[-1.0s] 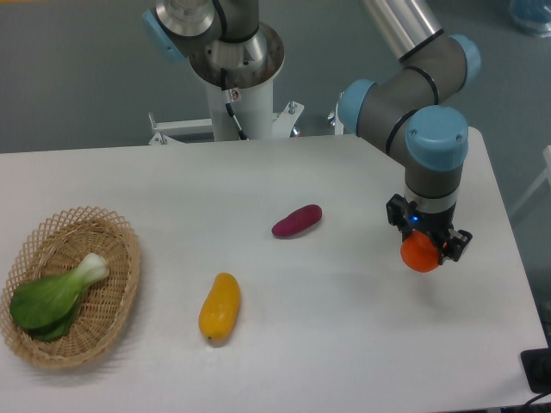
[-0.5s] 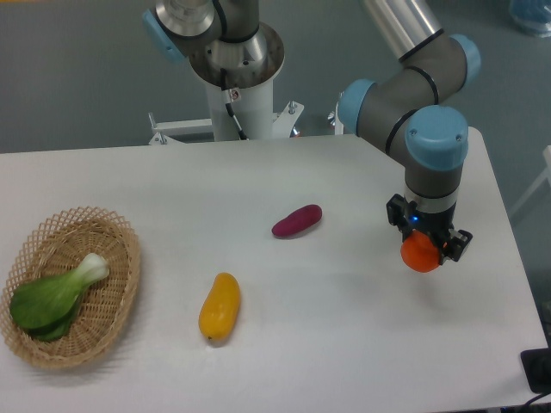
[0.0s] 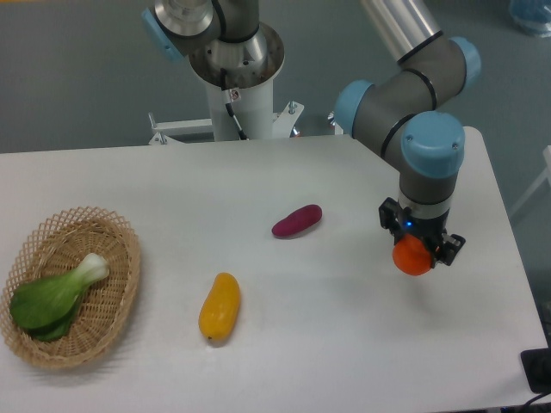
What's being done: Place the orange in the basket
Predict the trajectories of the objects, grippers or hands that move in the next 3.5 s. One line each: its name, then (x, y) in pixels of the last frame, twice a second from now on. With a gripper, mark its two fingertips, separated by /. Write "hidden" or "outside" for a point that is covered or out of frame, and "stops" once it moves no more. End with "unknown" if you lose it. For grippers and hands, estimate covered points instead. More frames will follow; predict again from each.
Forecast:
orange: (412, 256) (371, 274) (267, 301) (159, 302) (116, 302) (85, 312) (80, 320) (84, 325)
gripper: (432, 261)/(400, 242) (400, 277)/(367, 258) (301, 310)/(270, 290) (174, 304)/(148, 284) (132, 303)/(107, 284) (101, 322)/(78, 302) (91, 323)/(61, 296) (113, 322)/(80, 297)

